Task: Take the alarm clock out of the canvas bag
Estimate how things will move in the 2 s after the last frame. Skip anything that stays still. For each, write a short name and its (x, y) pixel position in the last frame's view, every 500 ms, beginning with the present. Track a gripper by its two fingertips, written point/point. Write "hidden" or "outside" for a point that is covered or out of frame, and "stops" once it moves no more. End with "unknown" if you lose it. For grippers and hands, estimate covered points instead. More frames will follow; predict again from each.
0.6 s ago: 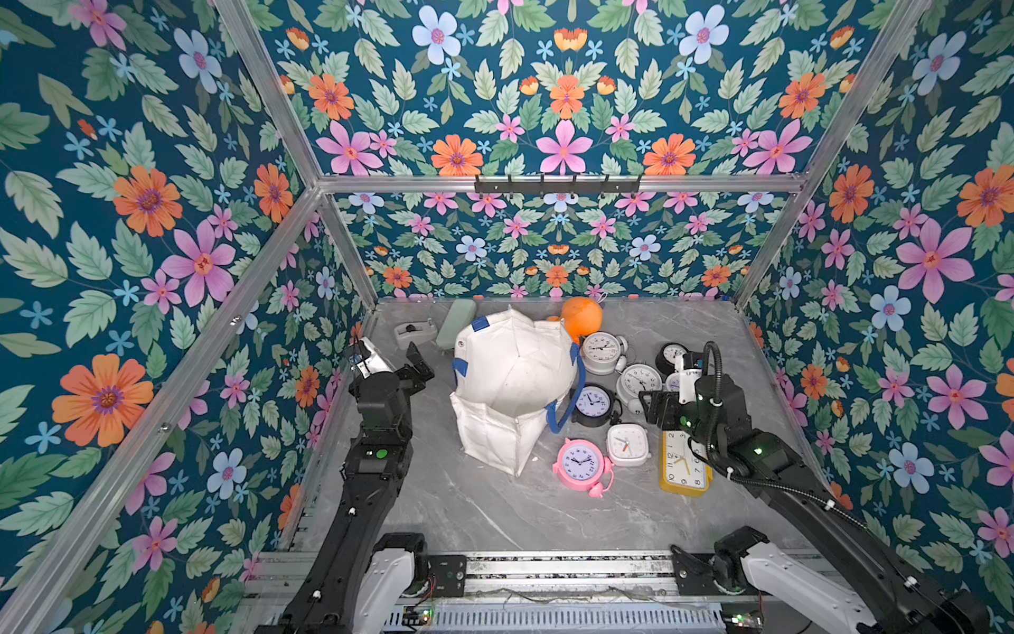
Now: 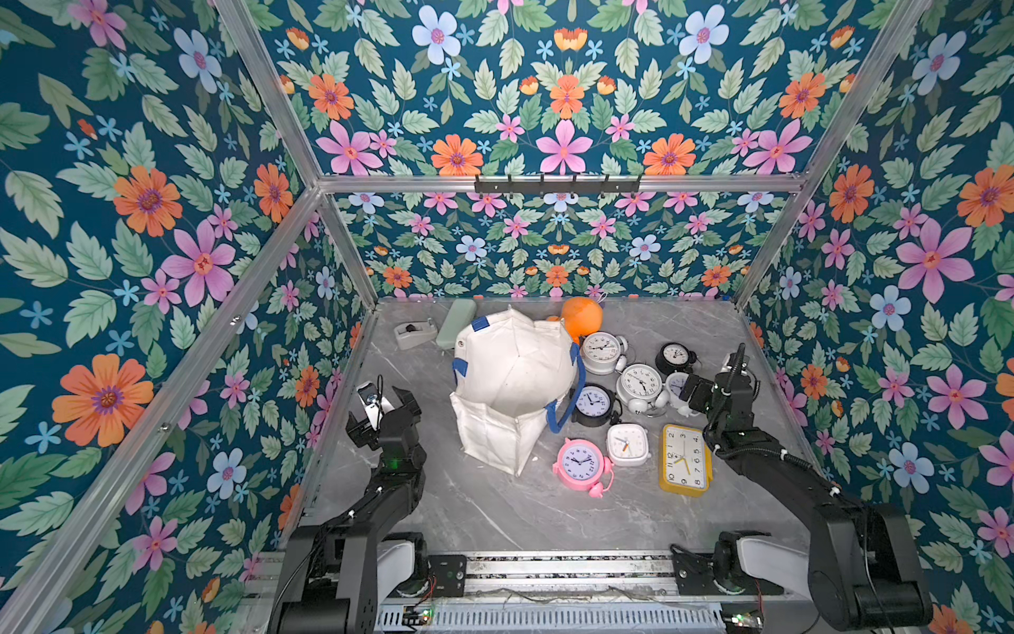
robot's left gripper: (349, 414)/(388, 391) (363, 412)/(400, 392) (378, 394)/(416, 381) (391, 387)/(429, 380) (397, 385)/(436, 380)

